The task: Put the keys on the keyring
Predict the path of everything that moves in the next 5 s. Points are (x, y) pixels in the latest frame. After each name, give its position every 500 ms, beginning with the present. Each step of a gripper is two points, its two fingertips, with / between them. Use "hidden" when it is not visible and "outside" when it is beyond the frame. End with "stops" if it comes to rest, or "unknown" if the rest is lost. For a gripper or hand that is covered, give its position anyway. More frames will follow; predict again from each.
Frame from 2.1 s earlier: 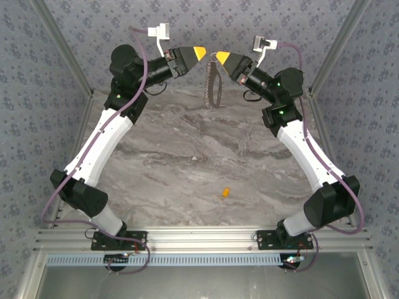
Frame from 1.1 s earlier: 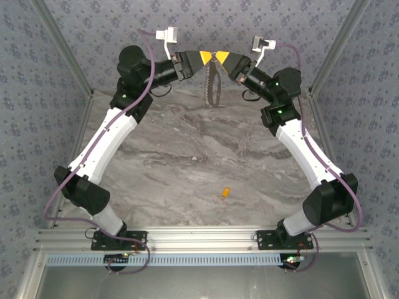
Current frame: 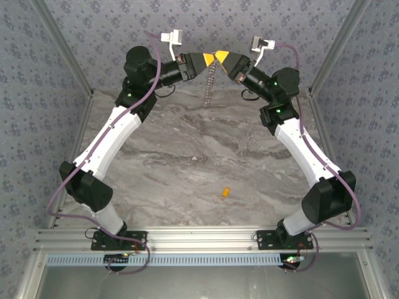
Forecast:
metal key holder with keyring: (210, 80) (219, 79) (211, 83) (212, 88) (212, 88) (213, 86) (216, 82) (222, 74) (220, 70) (217, 67) (215, 69)
robot's left gripper: (212, 58)/(213, 58) (213, 63)/(213, 63) (211, 60)/(211, 60) (212, 67)/(212, 67) (212, 67)/(212, 67) (212, 65)/(212, 65) (210, 61)/(213, 64) (207, 51)/(210, 49) (212, 44)/(213, 42) (215, 46)/(216, 44) (217, 46)/(217, 45)
robot's right gripper: (217, 53)/(217, 54) (231, 55)/(230, 58) (225, 60)/(225, 62) (223, 61)/(223, 63) (219, 64)/(219, 65) (217, 62)/(217, 62) (219, 60)/(219, 60) (230, 46)/(230, 46) (226, 42)/(226, 42) (224, 41)/(224, 41) (222, 42)/(222, 42)

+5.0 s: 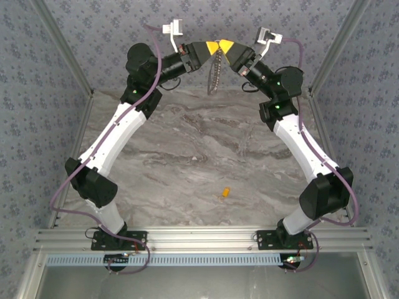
metal key holder with keyring: (215, 69) (218, 75) (216, 93) (218, 94) (211, 91) (210, 87) (216, 77) (218, 73) (219, 72) (215, 73) (212, 73)
robot's left gripper: (217, 46)/(217, 45) (215, 53)/(215, 53) (215, 70)/(215, 70) (214, 72)/(214, 72) (214, 71)/(214, 71) (214, 68)/(214, 69) (197, 52)/(200, 54) (211, 52)/(212, 53) (215, 54)/(216, 54) (216, 54)/(217, 55) (218, 57)/(218, 57)
robot's right gripper: (222, 42)/(222, 42) (240, 47)/(239, 50) (232, 60)/(232, 62) (219, 70)/(220, 70) (217, 72)/(217, 72) (219, 70)/(219, 70) (227, 60)/(227, 60) (226, 58)/(226, 58) (224, 58)/(224, 58) (222, 58)/(222, 58) (221, 59)/(221, 59)

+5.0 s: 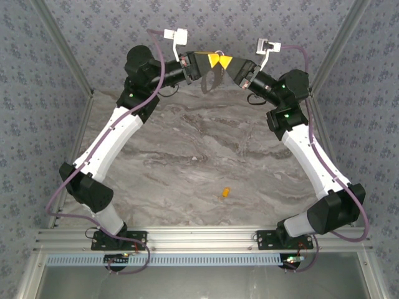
metal key holder with keyring: (212, 73) (213, 77) (214, 79) (213, 81) (215, 83) (221, 86) (219, 82) (223, 80) (223, 78) (225, 76) (219, 77)
robot's left gripper: (218, 57)/(218, 57) (217, 58)/(217, 58) (218, 64)/(218, 64) (218, 65)/(218, 65) (218, 65)/(218, 65) (205, 56)/(210, 61) (207, 48)/(208, 50) (214, 51)/(215, 52) (218, 53)/(219, 54) stops
robot's right gripper: (221, 59)/(221, 59) (236, 54)/(236, 55) (232, 55)/(231, 54) (223, 60)/(223, 59) (223, 61)/(223, 61) (228, 59)/(228, 59) (233, 52)/(232, 52) (229, 52)/(229, 52) stops

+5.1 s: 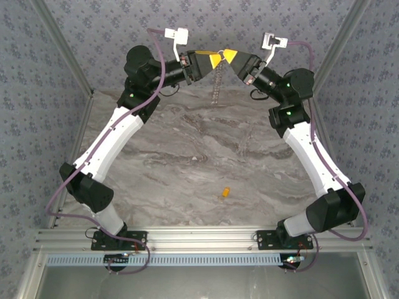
metal key holder with keyring: (217, 78) (219, 81) (218, 86) (218, 90) (221, 89) (223, 88) (225, 83) (227, 76) (221, 79) (219, 76) (220, 75)
robot's left gripper: (218, 56)/(220, 57) (221, 57)/(221, 57) (219, 64)/(219, 64) (218, 70)/(218, 70) (218, 72)/(218, 72) (217, 68)/(218, 72) (200, 56)/(204, 57) (212, 49)/(213, 50) (215, 50)/(216, 51) (217, 50)/(217, 51) (219, 51)/(219, 51)
robot's right gripper: (226, 52)/(226, 52) (227, 51)/(227, 52) (237, 56)/(236, 56) (227, 62)/(227, 62) (222, 68)/(222, 67) (223, 69)/(223, 69) (238, 53)/(238, 53) (235, 49)/(235, 49) (231, 48)/(231, 48) (227, 49)/(227, 49) (226, 50)/(225, 50)

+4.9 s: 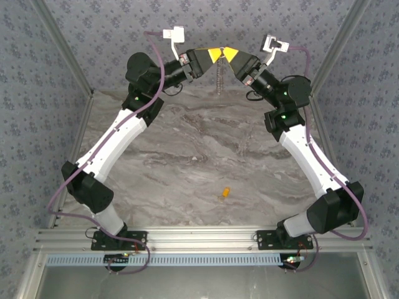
metal key holder with keyring: (220, 74) (221, 78) (216, 87) (217, 92) (218, 92) (221, 85) (225, 78) (223, 80) stops
robot's left gripper: (219, 51)/(220, 51) (220, 51)/(220, 51) (218, 59)/(218, 59) (219, 66)/(219, 66) (218, 67)/(218, 67) (205, 54)/(208, 55) (212, 51)/(214, 51) (216, 51)/(217, 51) (220, 53)/(221, 53) (222, 54)/(223, 54) (223, 57)/(224, 58)
robot's right gripper: (226, 50)/(226, 50) (236, 49)/(235, 49) (238, 55)/(236, 55) (227, 62)/(226, 61) (222, 66)/(222, 66) (233, 56)/(233, 56) (232, 51)/(232, 51) (231, 51)/(231, 51) (229, 52)/(229, 52) stops

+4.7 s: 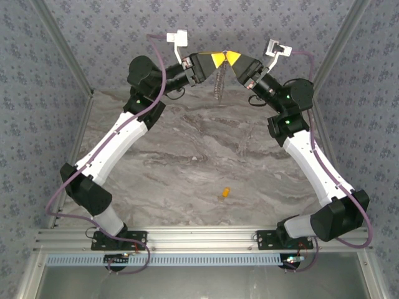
metal key holder with keyring: (220, 78) (221, 80) (222, 81) (225, 82) (222, 88) (218, 96) (211, 98) (203, 100) (199, 101) stops
robot's left gripper: (223, 55)/(223, 56) (223, 57)/(223, 57) (223, 57)/(223, 57) (223, 57)/(223, 57) (223, 67)/(223, 67) (218, 72)/(218, 72) (205, 78)/(205, 78) (194, 77)/(194, 77) (192, 83)/(192, 83) stops
robot's right gripper: (229, 53)/(229, 54) (229, 54)/(229, 54) (229, 53)/(229, 53) (229, 53)/(229, 53) (260, 60)/(259, 63) (252, 78)/(253, 83) (227, 139)/(234, 145) (219, 186)/(228, 189) (217, 191)/(226, 192) (216, 195)/(224, 196) (218, 196)/(224, 197)

